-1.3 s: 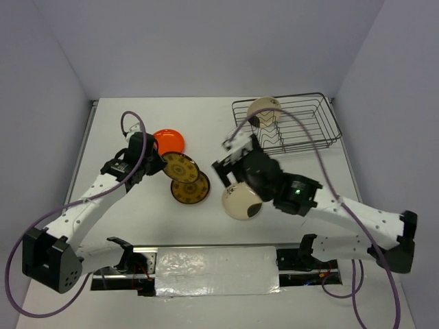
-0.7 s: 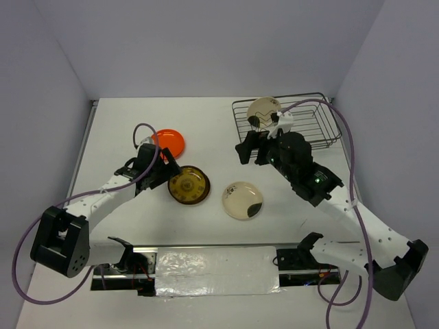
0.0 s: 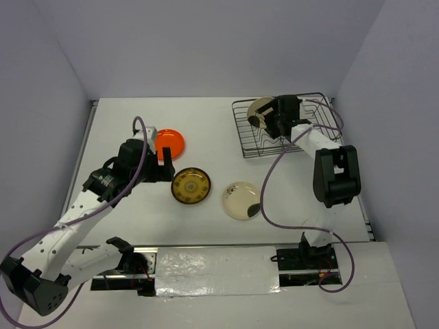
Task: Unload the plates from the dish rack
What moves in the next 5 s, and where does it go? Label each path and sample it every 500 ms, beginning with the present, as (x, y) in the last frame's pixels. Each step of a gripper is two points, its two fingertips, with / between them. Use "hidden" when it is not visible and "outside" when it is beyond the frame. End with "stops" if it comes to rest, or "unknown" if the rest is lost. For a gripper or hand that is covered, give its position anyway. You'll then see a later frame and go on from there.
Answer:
cream plate with dark patch: (264, 112) (261, 106) (261, 106) (261, 105) (261, 105) (259, 103) (261, 83) (260, 75) (234, 157) (241, 200) (243, 201)
black wire dish rack: (286, 124) (283, 119) (283, 119) (283, 119) (282, 118) stops
robot's left gripper: (150, 169)/(174, 170) (149, 180)/(172, 183) (149, 180)/(173, 183) (148, 179)/(172, 183) (147, 179)/(171, 182) (147, 179)/(171, 182) (145, 179)/(169, 182) (129, 177)/(155, 175) (114, 180)/(140, 173) (100, 183)/(126, 172) (101, 182)/(127, 172)
robot's right gripper: (257, 111)/(265, 128) (258, 95)/(261, 113) (260, 81)/(261, 98) (260, 80)/(260, 95) (260, 92)/(260, 95) (260, 94)/(260, 94) (264, 72)/(264, 73) (257, 69)/(257, 69) (231, 178)/(231, 177) (228, 203)/(228, 203) (224, 218)/(240, 200)

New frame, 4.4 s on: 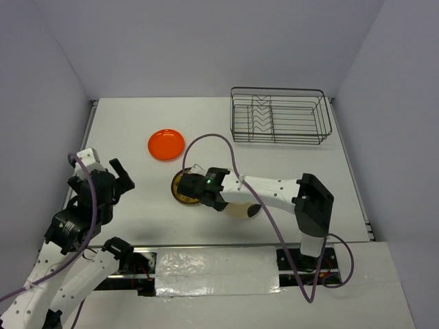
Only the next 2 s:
robot's left gripper: (100, 183)/(125, 172) (101, 182)/(127, 172) (95, 184)/(120, 171) (90, 182)/(115, 168) (87, 181)/(113, 168)
robot's right gripper: (228, 200)/(228, 200) (225, 218)/(239, 200) (229, 186)/(252, 176) (293, 155)/(321, 159) (304, 165)/(332, 169)

